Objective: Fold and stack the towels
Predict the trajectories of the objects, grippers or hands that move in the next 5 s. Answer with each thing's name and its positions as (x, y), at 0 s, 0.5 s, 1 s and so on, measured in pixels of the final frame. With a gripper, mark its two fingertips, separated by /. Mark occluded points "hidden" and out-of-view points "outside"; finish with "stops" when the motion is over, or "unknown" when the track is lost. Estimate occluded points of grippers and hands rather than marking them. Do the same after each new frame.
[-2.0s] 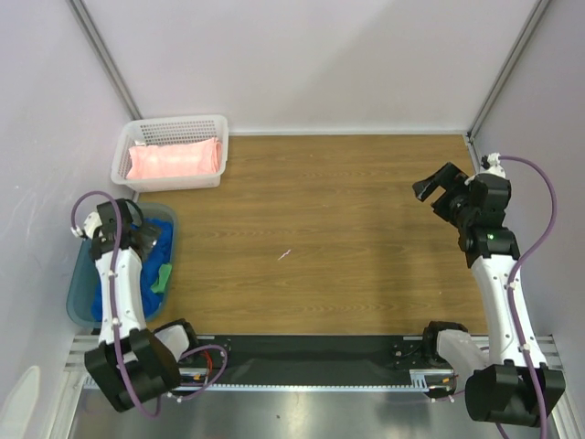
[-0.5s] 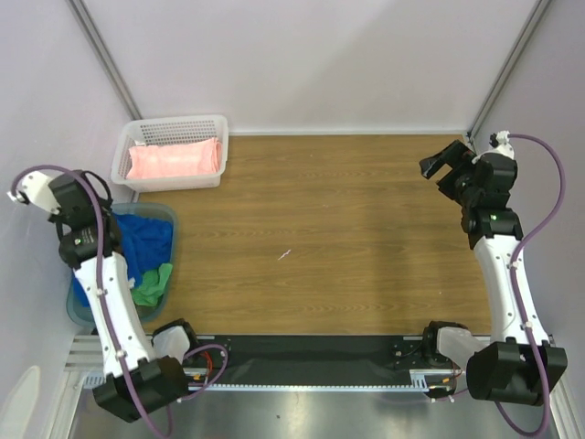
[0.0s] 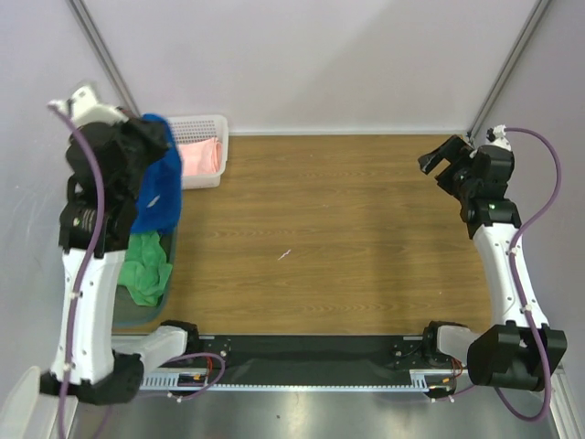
blue towel: (152, 183) (302, 195) (367, 226) (356, 230) (349, 232) (344, 226) (347, 173) (337, 209) (326, 242) (320, 223) (319, 192)
robot's left gripper: (160, 123)/(160, 123) (336, 134)/(336, 134) (318, 181)/(318, 181) (284, 214)/(284, 214) (277, 220)/(277, 220) (267, 224)/(267, 224) (246, 168)/(246, 168) (239, 200)/(239, 200) (244, 234)/(244, 234) (241, 234)/(241, 234) (222, 190)/(222, 190)
robot's right gripper: (422, 158)/(445, 177) (445, 167)/(470, 190) (448, 187)/(472, 210) (421, 205)/(443, 227) (394, 210)/(415, 228) (406, 220)/(406, 220) (438, 149)/(438, 149) (439, 182)/(439, 182) (406, 223)/(406, 223) (398, 188)/(398, 188) (415, 164)/(415, 164)

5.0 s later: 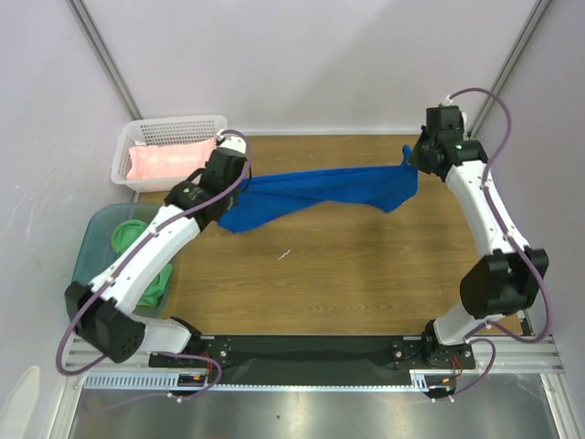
blue towel: (318, 190) (327, 217) (331, 259) (338, 250) stops
robot's left gripper: (222, 190)/(222, 190) (211, 205)/(211, 205) (238, 239)/(238, 239) (246, 229)/(259, 233) (220, 227)/(250, 224) (211, 247)/(233, 234) (217, 247)/(235, 236) (216, 247)/(233, 236) (215, 247)/(232, 236) stops
robot's right gripper: (415, 163)/(415, 163) (433, 198)/(433, 198) (421, 240)/(421, 240) (414, 221)/(414, 221) (408, 199)/(433, 211) (429, 248)/(449, 269) (421, 266)/(435, 286) (417, 278)/(427, 294) (420, 288)/(420, 288) (427, 270)/(427, 270) (430, 261)/(430, 261)

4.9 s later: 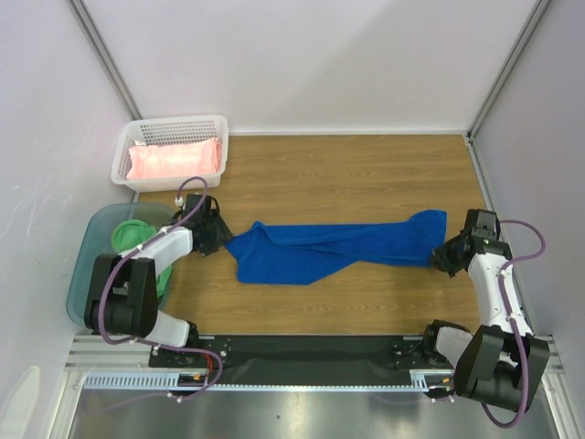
blue towel: (335, 247) (334, 244) (349, 241) (394, 244) (385, 247) (379, 249) (379, 249) (379, 249) (381, 230) (365, 213) (336, 245)
robot's left gripper: (217, 248)/(231, 240) (226, 241)/(226, 241) (213, 196)/(213, 196) (223, 198)/(225, 197) (271, 211)/(291, 216) (290, 206)/(308, 212) (295, 211)/(309, 215) (304, 215)/(305, 216) (295, 193)/(295, 193) (225, 179)/(225, 179) (188, 209)/(188, 209)
robot's right gripper: (430, 261)/(430, 261) (436, 244)/(436, 244) (478, 185)/(478, 185) (487, 194)/(487, 194) (472, 205)/(472, 205) (471, 205)/(471, 205) (472, 206)/(472, 206) (472, 207)/(472, 207) (491, 187)/(491, 187) (526, 178)/(526, 178) (501, 215)/(501, 215)

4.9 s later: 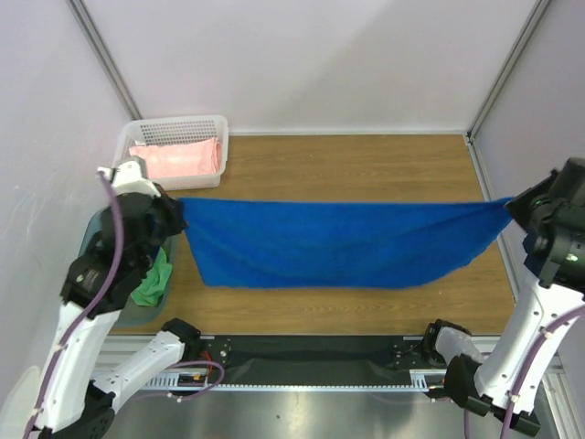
blue towel: (336, 241) (331, 272) (335, 257) (336, 251) (337, 246) stops
robot's left gripper: (182, 202)/(182, 202) (207, 233)/(207, 233) (220, 212)/(220, 212) (223, 202)/(225, 202) (210, 202)/(236, 192) (207, 255)/(233, 241) (211, 287)/(229, 273) (216, 280)/(224, 274) (216, 281)/(216, 281) (211, 294)/(213, 292) (210, 297)/(221, 288)
robot's right gripper: (518, 201)/(518, 201) (452, 223)/(452, 223) (440, 207)/(440, 207) (438, 189)/(448, 199) (422, 179)/(441, 192) (384, 190)/(403, 200) (360, 183)/(379, 191) (360, 186)/(379, 194) (333, 193)/(351, 199) (278, 202)/(296, 204) (236, 203)/(253, 203)

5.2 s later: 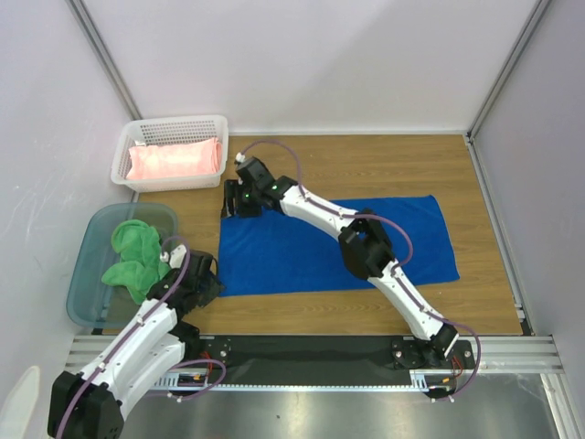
blue towel: (336, 246) (336, 246) (336, 246) (335, 245) (335, 245) (335, 244) (335, 245) (335, 245) (335, 245) (334, 244) (326, 238)
robot's left gripper: (214, 294)/(221, 288) (219, 293)/(219, 293) (221, 294)/(221, 294) (221, 293)/(221, 293) (221, 288)/(221, 288) (218, 279)/(218, 279) (220, 283)/(220, 283) (221, 284)/(221, 284) (221, 285)/(221, 285) (221, 285)/(221, 285) (223, 266)/(223, 266)
robot's right gripper: (223, 217)/(240, 216) (215, 211)/(230, 211) (215, 212)/(229, 212) (223, 213)/(225, 213) (224, 214)/(224, 214) (219, 194)/(219, 194) (215, 205)/(220, 205) (215, 210)/(223, 210) (212, 214)/(223, 213) (222, 213)/(222, 213) (226, 190)/(226, 190)

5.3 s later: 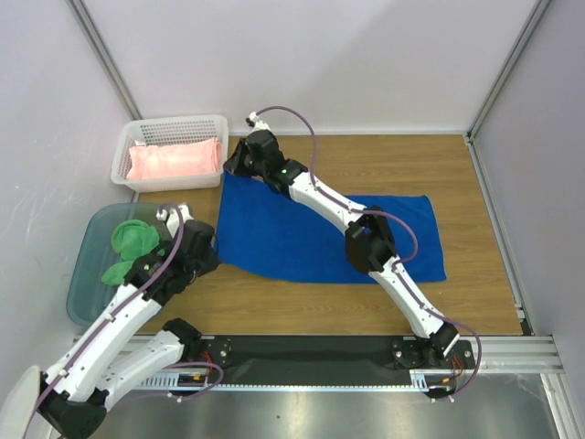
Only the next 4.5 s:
blue towel: (322, 235) (293, 240) (298, 240) (311, 240) (318, 242) (317, 243) (321, 245) (324, 246) (328, 246) (334, 243)
robot's left gripper: (214, 256)/(214, 256) (162, 239)/(162, 239) (222, 230)/(222, 230) (289, 242)/(289, 242) (309, 246)/(309, 246) (308, 252)/(308, 252) (338, 263)/(338, 263) (357, 275)/(357, 275) (360, 274)/(360, 274) (358, 248)/(358, 248)
robot's right gripper: (225, 167)/(225, 167) (207, 162)/(207, 162) (253, 153)/(253, 153) (316, 160)/(316, 160) (340, 169)/(340, 169) (336, 171)/(336, 171) (353, 178)/(353, 178) (366, 193)/(366, 193) (372, 194)/(372, 194) (369, 166)/(369, 166)

